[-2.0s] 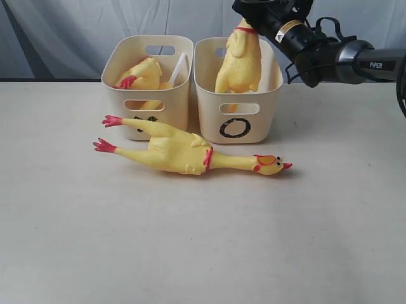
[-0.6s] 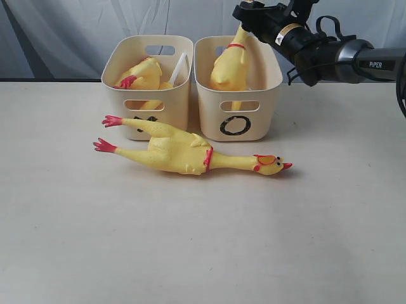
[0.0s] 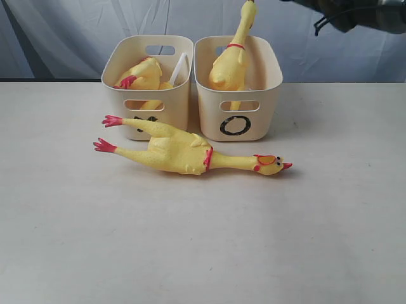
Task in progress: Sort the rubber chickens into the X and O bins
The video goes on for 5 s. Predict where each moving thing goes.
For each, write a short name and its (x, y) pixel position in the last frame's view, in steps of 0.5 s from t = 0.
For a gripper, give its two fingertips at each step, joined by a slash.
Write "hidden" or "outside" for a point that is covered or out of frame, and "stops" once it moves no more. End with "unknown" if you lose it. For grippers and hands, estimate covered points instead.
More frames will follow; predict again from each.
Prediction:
yellow rubber chicken: (186, 153) (186, 153) (186, 153) (186, 153) (186, 153) (186, 153) (186, 152) (186, 152) (187, 157) (188, 138) (197, 63)
robot's right gripper: outside outside (266, 35)/(267, 35) (256, 119)/(256, 119) (237, 156)/(238, 147) (229, 168)/(233, 144) (228, 170)/(233, 147) (230, 173)/(233, 159) (233, 179)/(234, 169) (242, 190)/(243, 179) (229, 117)/(238, 109)

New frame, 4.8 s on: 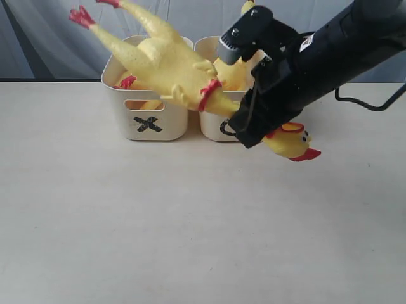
yellow rubber chicken: (187, 80) (228, 38) (290, 32) (281, 43) (269, 56) (260, 69) (259, 77) (259, 72) (259, 72) (257, 77) (256, 78)
robot's right gripper: (231, 134)/(237, 124) (227, 85)/(239, 84) (273, 25)/(280, 35) (267, 41)/(268, 52) (255, 59)/(257, 70) (249, 77)/(252, 87) (246, 86)/(249, 96) (247, 68)/(248, 79) (248, 68)/(249, 79) (246, 55)/(249, 90) (247, 43)/(248, 80)

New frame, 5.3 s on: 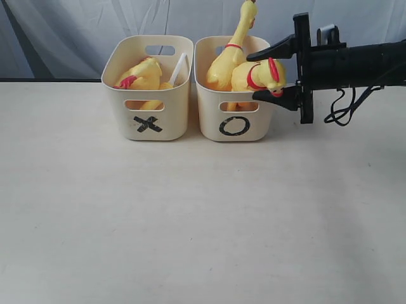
robot's right gripper: (245, 61)/(250, 97) (244, 46)/(250, 98) (243, 46)/(252, 103) (245, 42)/(261, 101) (253, 34)/(279, 92) (296, 58)/(314, 75) (362, 29)/(363, 30) outside outside outside outside

